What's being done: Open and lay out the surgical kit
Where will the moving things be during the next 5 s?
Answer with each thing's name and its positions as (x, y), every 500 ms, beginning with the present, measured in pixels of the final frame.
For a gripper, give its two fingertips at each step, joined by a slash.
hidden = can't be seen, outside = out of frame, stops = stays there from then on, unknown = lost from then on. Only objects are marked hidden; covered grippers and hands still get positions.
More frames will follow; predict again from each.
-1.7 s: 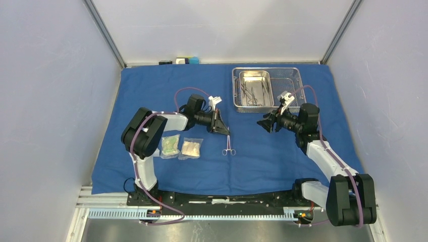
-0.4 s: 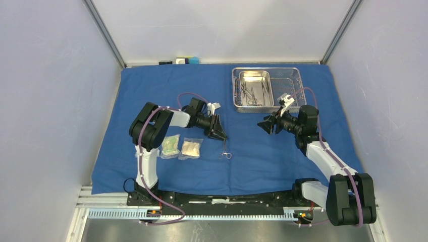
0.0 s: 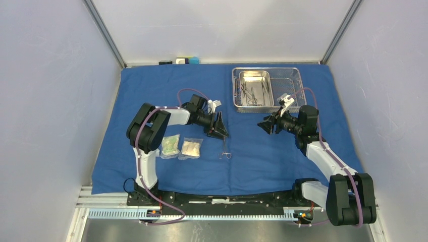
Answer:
steel ring-handled forceps: (253, 97) (253, 97) (253, 97) (253, 97) (253, 97) (253, 97) (252, 99) (252, 102) (251, 106) (250, 107) (249, 109)
robot's left gripper: (223, 138)/(228, 136) (219, 136)/(226, 135) (208, 110)/(220, 117) (198, 105)/(211, 116) (198, 107)/(211, 117) (198, 107)/(211, 117) (198, 106)/(210, 117) (200, 103)/(213, 114) (221, 90)/(233, 92) (238, 95)/(245, 92) (242, 95)/(244, 94)
robot's right gripper: (258, 124)/(263, 118) (258, 123)/(264, 118) (262, 99)/(271, 93) (249, 86)/(257, 82) (251, 95)/(258, 91) (254, 92)/(255, 92) (257, 81)/(258, 81) (252, 80)/(253, 80) (244, 98)/(245, 97) stops

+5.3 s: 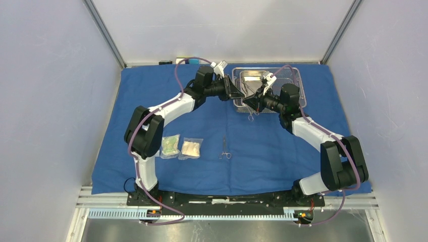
steel ring-handled forceps: (249, 109) (250, 111) (250, 116) (248, 138) (246, 147) (244, 148) (241, 148) stops
robot's left gripper: (244, 96)/(244, 96) (245, 97)/(245, 97) (239, 98)/(248, 96) (214, 85)/(227, 87) (202, 91)/(217, 96) (201, 93)/(216, 98) (201, 93)/(216, 98) (202, 93)/(216, 99) (207, 105)/(219, 112) (226, 121)/(233, 135) (235, 138)/(240, 155)
robot's right gripper: (243, 100)/(244, 100) (243, 101)/(244, 100) (246, 105)/(247, 104) (246, 132)/(246, 131) (242, 140)/(242, 140) (242, 141)/(243, 141) (238, 140)/(239, 140) (236, 142)/(238, 141) (235, 130)/(242, 129) (255, 113)/(263, 109) (271, 115)/(280, 111)

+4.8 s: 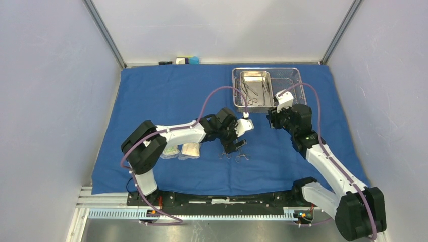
robot's left gripper: (232, 134)/(237, 150) (236, 140)/(240, 156) (234, 141)/(238, 158) (233, 137)/(237, 155) (232, 136)/(235, 153) (232, 137)/(235, 154) (231, 122)/(237, 140) (207, 102)/(219, 116) stops
robot's right gripper: (267, 115)/(275, 111) (274, 115)/(283, 112) (274, 117)/(283, 114) (274, 118)/(283, 115) (275, 118)/(283, 115) (274, 119)/(283, 115) (272, 105)/(284, 101) (254, 83)/(263, 79) (246, 93)/(254, 89) (245, 89)/(252, 85) (243, 84)/(249, 81)

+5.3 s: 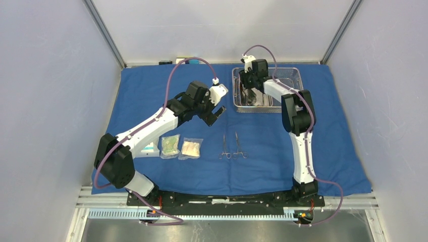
slim steel scalpel handle: (244, 90) (245, 89) (252, 87) (248, 88) (236, 114) (232, 122) (232, 122) (231, 120) hidden (219, 99) (224, 103)
robot's left gripper: (205, 104)/(217, 118) (205, 104)/(217, 118) (205, 104)/(217, 118) (215, 99)/(224, 115) (221, 103)/(222, 123) (228, 115)/(227, 128) (229, 120)/(228, 127) (229, 122)/(229, 122) (220, 105)/(220, 105) (213, 104)/(213, 104) (218, 103)/(218, 103)
robot's right gripper: (241, 85)/(247, 83) (245, 84)/(247, 84) (251, 80)/(252, 80) (253, 86)/(253, 86) (239, 118)/(239, 118) (235, 123)/(235, 123) (236, 124)/(236, 124) (236, 123)/(236, 119) (236, 91)/(245, 82) (233, 101)/(239, 100) (229, 99)/(231, 100)

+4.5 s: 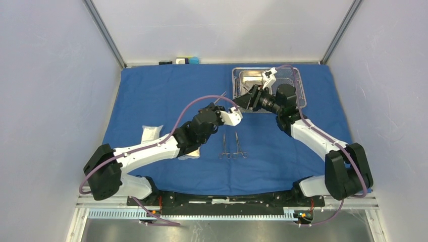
slim steel scalpel handle: (219, 99) (225, 103) (228, 103) (231, 101) (232, 102) (233, 102) (233, 102) (234, 101) (244, 100) (249, 105) (244, 121)
robot's left gripper: (213, 103)/(213, 103) (219, 103)/(219, 103) (223, 106)/(223, 106) (225, 104)/(225, 104) (229, 106)/(229, 106) (229, 105)/(229, 105) (229, 106)/(229, 106) (230, 106)/(230, 106) (228, 103)/(229, 111) (216, 86)/(225, 103) (232, 107)/(237, 121)
robot's right gripper: (232, 101)/(238, 100) (229, 99)/(231, 99) (234, 99)/(236, 99) (237, 100)/(239, 100) (234, 102)/(235, 102) (233, 101)/(234, 101) (233, 101)/(233, 101) (234, 101)/(234, 101) (246, 93)/(246, 93) (249, 105)/(249, 105) (246, 116)/(246, 116)

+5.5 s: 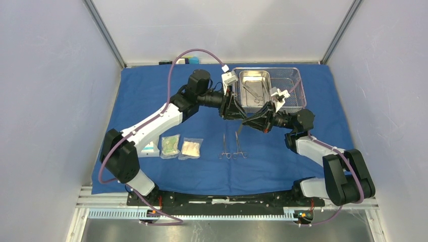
slim steel scalpel handle: (241, 126) (241, 126) (239, 121) (222, 112) (221, 116) (222, 114) (223, 114) (225, 111) (226, 110) (231, 114) (247, 129)
robot's left gripper: (245, 112)/(247, 117) (249, 114)/(250, 115) (246, 109)/(246, 109) (220, 96)/(220, 96) (217, 105)/(217, 105) (217, 104)/(217, 104) (219, 104)/(219, 104) (221, 102)/(221, 102) (220, 102)/(221, 102) (211, 101)/(226, 96) (197, 86)/(216, 87)
robot's right gripper: (242, 122)/(242, 122) (242, 122)/(242, 122) (240, 118)/(242, 112) (231, 107)/(239, 96) (225, 116)/(233, 105) (224, 120)/(230, 110) (223, 121)/(228, 112) (224, 119)/(227, 114) (230, 115)/(230, 115) (233, 119)/(233, 119) (252, 133)/(252, 133)

